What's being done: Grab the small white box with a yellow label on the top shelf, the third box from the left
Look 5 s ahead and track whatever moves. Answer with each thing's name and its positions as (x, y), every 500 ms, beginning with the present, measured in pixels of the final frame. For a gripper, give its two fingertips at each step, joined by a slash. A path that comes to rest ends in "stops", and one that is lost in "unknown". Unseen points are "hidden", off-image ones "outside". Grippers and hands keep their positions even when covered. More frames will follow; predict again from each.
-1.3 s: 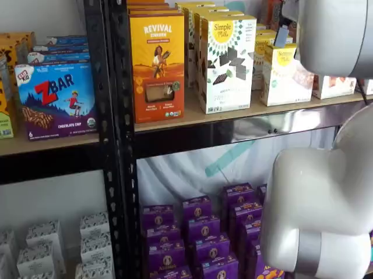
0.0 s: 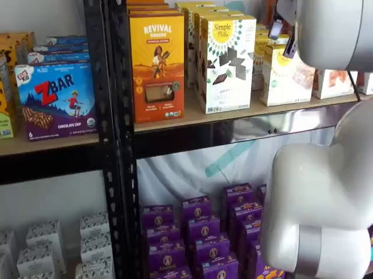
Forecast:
robot gripper: (273, 38)/(288, 57) (273, 42)/(289, 60) (276, 45)/(293, 60) (278, 47)/(297, 60) (279, 49)/(297, 64) (279, 51)/(295, 65) (279, 52)/(293, 67) (279, 53)/(291, 69) (282, 56)/(292, 69) (283, 61)/(292, 68) (284, 62)/(291, 68)

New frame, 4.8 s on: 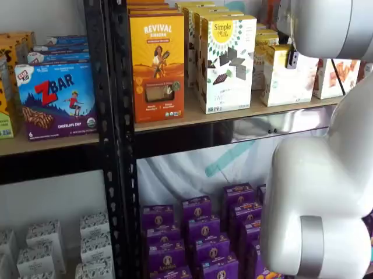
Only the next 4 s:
small white box with yellow label: (289, 74) (290, 74) (291, 74) (292, 73) (295, 74) (299, 75) (302, 79) (304, 84) (307, 89)
robot gripper: (284, 62)/(291, 68) (284, 62)/(291, 67) (285, 60)/(291, 66) (286, 59)/(293, 65) (290, 60)/(296, 66) (293, 61)/(300, 67) (297, 64)/(303, 70) (300, 68)/(307, 74) (303, 71)/(310, 78)

